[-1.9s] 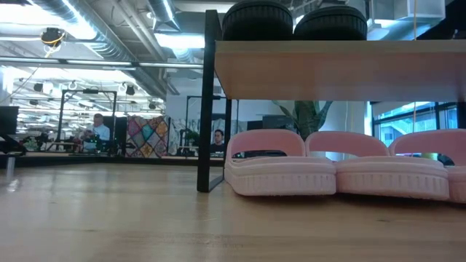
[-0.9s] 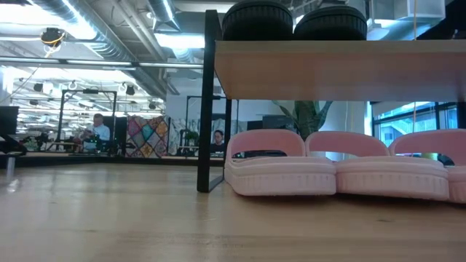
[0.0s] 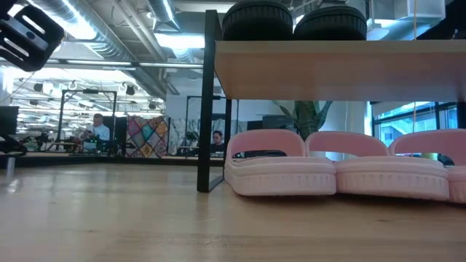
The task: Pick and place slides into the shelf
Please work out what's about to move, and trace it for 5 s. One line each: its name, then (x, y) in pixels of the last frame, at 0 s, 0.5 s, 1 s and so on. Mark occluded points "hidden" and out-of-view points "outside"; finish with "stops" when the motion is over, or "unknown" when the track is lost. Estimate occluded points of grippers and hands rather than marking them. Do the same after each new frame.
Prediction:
pink slide sandal: (438, 164) (438, 164) (438, 164) (438, 164) (438, 164) (438, 164) (438, 164) (438, 164) (436, 164) (435, 164) (429, 164)

